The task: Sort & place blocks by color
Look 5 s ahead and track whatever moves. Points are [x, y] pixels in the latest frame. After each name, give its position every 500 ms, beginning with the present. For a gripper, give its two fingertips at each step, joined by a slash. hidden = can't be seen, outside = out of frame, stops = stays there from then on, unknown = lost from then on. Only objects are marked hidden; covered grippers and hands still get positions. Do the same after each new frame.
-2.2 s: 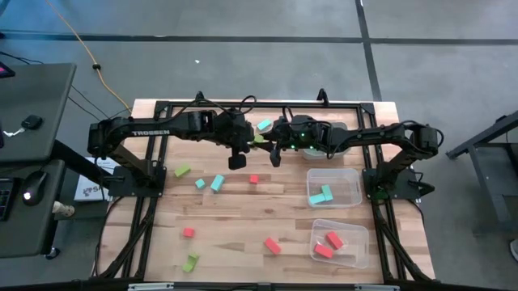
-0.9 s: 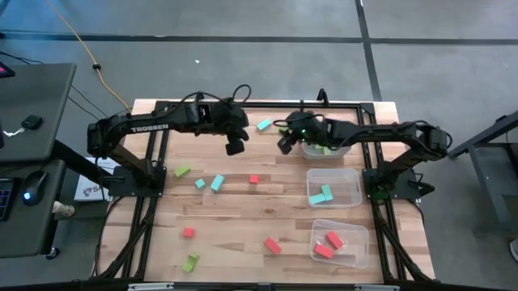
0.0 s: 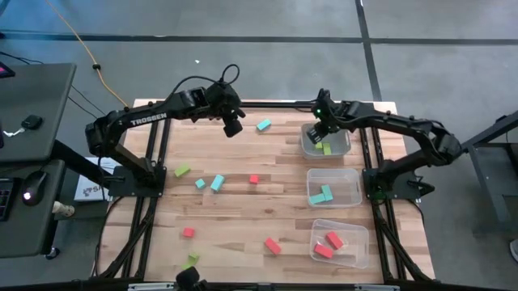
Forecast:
robot's left gripper: [235, 107]/[238, 113] [235, 107]/[238, 113] [235, 107]/[238, 113] [234, 108]/[237, 114] [225, 114]/[232, 121] [220, 138]/[227, 144] [214, 163]/[222, 169] [214, 172]/[222, 177] [213, 179]/[220, 185] [213, 185]/[220, 191] [215, 185]/[218, 188]
robot's right gripper: [318, 129]/[323, 126] [322, 136]/[325, 132] [324, 140]/[326, 134] [325, 142]/[329, 134] [326, 139]/[332, 131] [318, 142]/[325, 135] [315, 147]/[322, 140] [312, 150]/[318, 143] stops

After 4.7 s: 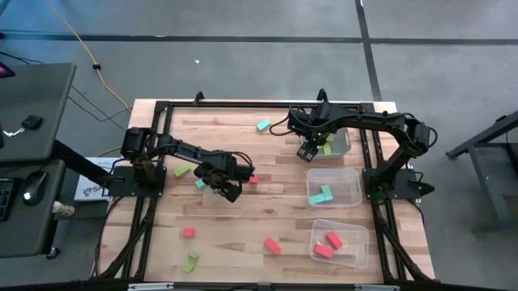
teal rectangular block: [218, 186] [218, 186] hidden [246, 167] [248, 162] [253, 162] [257, 156] [259, 154] [261, 154] [277, 162] hidden
robot's left gripper: [213, 186]/[220, 192] [216, 187]/[217, 187] [227, 186]/[227, 187] [241, 174]/[241, 174] [243, 168]/[243, 168] [249, 166]/[249, 166] [254, 161]/[254, 161] [257, 160]/[257, 160] [257, 157]/[257, 160] [255, 153]/[256, 161] [252, 151]/[253, 159]
robot's right gripper: [310, 150]/[316, 142] [310, 150]/[315, 142] [308, 153]/[313, 145] [297, 158]/[302, 149] [270, 164]/[270, 152] [261, 166]/[259, 154] [260, 166]/[258, 153] [259, 161]/[258, 154] [259, 159]/[258, 154] [274, 165]/[274, 160] [301, 174]/[302, 169]

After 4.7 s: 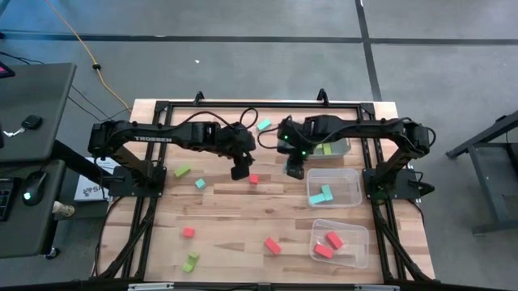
teal rectangular block: [287, 167] hidden hidden hidden [339, 190] stops
robot's left gripper: [253, 151]/[254, 159] [251, 150]/[253, 158] [249, 146]/[251, 154] [247, 147]/[249, 154] [247, 146]/[249, 154] [247, 147]/[249, 154] [247, 147]/[249, 154] [231, 152]/[234, 159] [214, 165]/[218, 171] [198, 168]/[202, 174] [186, 165]/[190, 170]
robot's right gripper: [287, 169]/[288, 164] [313, 179]/[314, 174] [330, 181]/[331, 175] [338, 187]/[339, 182] [341, 194]/[342, 189] [339, 196]/[341, 189] [339, 195]/[341, 184] [332, 189]/[334, 178] [323, 180]/[325, 168] [319, 174]/[322, 163] [315, 174]/[318, 162]

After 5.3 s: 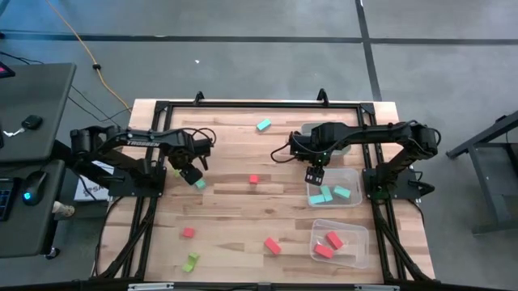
green rectangular block: [182, 171] [182, 171] [182, 171] hidden hidden hidden hidden [231, 138] [233, 140] [237, 145] hidden
robot's left gripper: [180, 167]/[184, 172] [178, 170]/[182, 175] [179, 172]/[183, 177] [180, 175]/[181, 177] [187, 173]/[187, 173] [202, 164]/[202, 164] [219, 153]/[219, 154] [229, 144]/[229, 144] [232, 144]/[232, 144] [235, 149]/[235, 149] [237, 156]/[237, 156]
robot's right gripper: [314, 173]/[317, 162] [314, 173]/[317, 162] [314, 173]/[317, 162] [314, 173]/[317, 162] [313, 174]/[316, 163] [307, 176]/[311, 165] [284, 174]/[289, 164] [259, 157]/[264, 151] [249, 135]/[255, 134] [247, 141]/[254, 141] [244, 149]/[252, 148]

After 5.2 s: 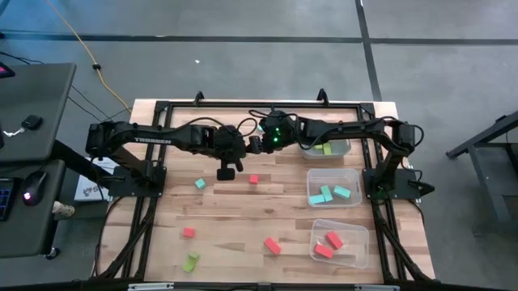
robot's left gripper: [238, 157]/[238, 157] [242, 157]/[242, 157] [243, 158]/[243, 158] [243, 154]/[243, 154] [243, 152]/[243, 154] [239, 150]/[238, 158] [239, 143]/[240, 151] [236, 134]/[238, 141] [235, 132]/[238, 139] stops
robot's right gripper: [244, 151]/[251, 151] [243, 154]/[251, 154] [246, 153]/[249, 153] [247, 153]/[248, 153] [247, 152]/[248, 152] [256, 156]/[258, 156] [277, 148]/[279, 148] [313, 122]/[314, 121] [319, 132]/[321, 132] [312, 140]/[314, 139] [313, 137]/[315, 136]

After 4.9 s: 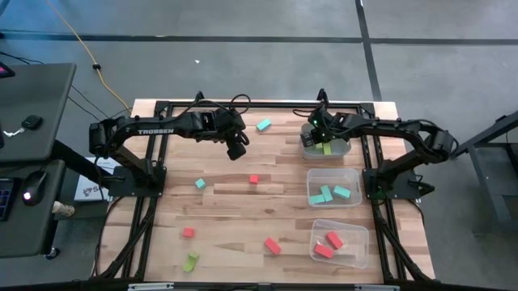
robot's left gripper: [237, 132]/[240, 138] [237, 132]/[240, 138] [237, 131]/[240, 139] [236, 132]/[240, 142] [239, 144]/[241, 154] [242, 156]/[243, 167] [247, 176]/[247, 186] [253, 175]/[252, 185] [253, 178]/[252, 188] [253, 176]/[252, 183] [253, 182]/[253, 184]
robot's right gripper: [313, 137]/[315, 136] [312, 137]/[316, 136] [308, 137]/[315, 136] [311, 136]/[317, 135] [308, 134]/[315, 132] [309, 120]/[317, 117] [308, 113]/[315, 109] stops

